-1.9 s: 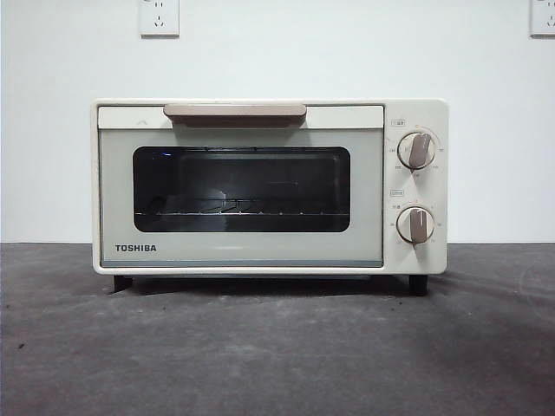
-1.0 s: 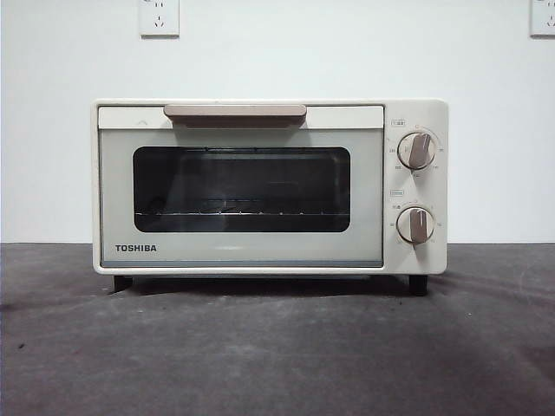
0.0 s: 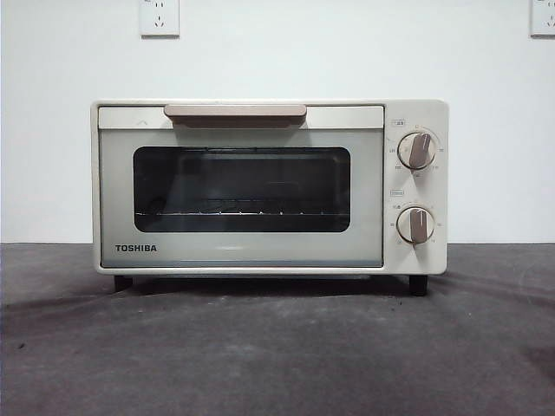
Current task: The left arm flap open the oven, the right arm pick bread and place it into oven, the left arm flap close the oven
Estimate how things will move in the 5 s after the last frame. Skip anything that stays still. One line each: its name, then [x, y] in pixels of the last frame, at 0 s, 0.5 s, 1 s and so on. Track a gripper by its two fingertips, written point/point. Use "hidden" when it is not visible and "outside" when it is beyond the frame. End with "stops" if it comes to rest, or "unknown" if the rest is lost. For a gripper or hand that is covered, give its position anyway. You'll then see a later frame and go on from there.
left gripper: outside outside outside [25, 8]/[29, 4] [27, 27]/[32, 21] [28, 27]/[33, 21] [28, 28]/[33, 22] [28, 32]/[35, 26] [139, 39]/[158, 23] [193, 88]/[201, 82] [206, 105]/[213, 102]
right gripper: outside outside outside outside outside [553, 284]/[553, 282] [553, 332]/[553, 327] outside outside outside outside

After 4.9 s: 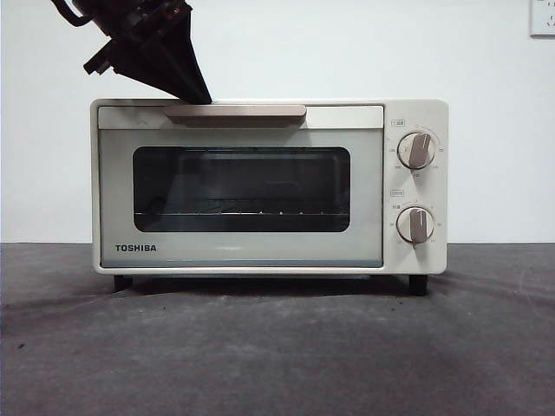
oven door with glass window: [241, 186] [241, 185] [237, 186] [233, 196] [228, 219] [227, 264] [227, 293] stops
golden bread: hidden hidden hidden hidden hidden hidden hidden [348, 79] [261, 160] [281, 176] [304, 192]
left gripper: [204, 105]/[211, 101] [212, 107]/[219, 102] [208, 117]/[216, 111] [197, 150]/[206, 144] [173, 213]/[184, 206] [157, 242]/[168, 234] [147, 255]/[159, 247] outside outside outside outside
right gripper: outside outside outside outside outside outside outside [343, 51]/[375, 71] [262, 142]/[291, 156] [251, 154]/[308, 179] [238, 120]/[321, 168]

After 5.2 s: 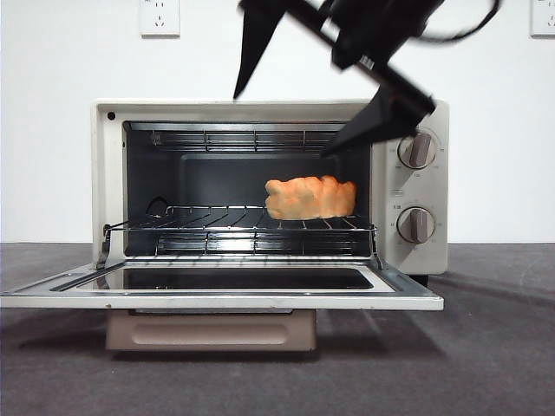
oven door with glass window: [227, 292] [227, 292] [227, 292] [228, 292] [226, 272] [233, 205] [240, 186] stops
golden bread: [310, 198] [310, 198] [310, 198] [310, 198] [311, 194] [309, 186] [306, 190] stops
left gripper: outside [0, 205]/[7, 200] [0, 279]/[3, 275] [0, 339]/[4, 335] [13, 316]/[21, 310] [74, 200]/[80, 195] [105, 118]/[111, 114] [72, 44]/[78, 35] outside outside outside

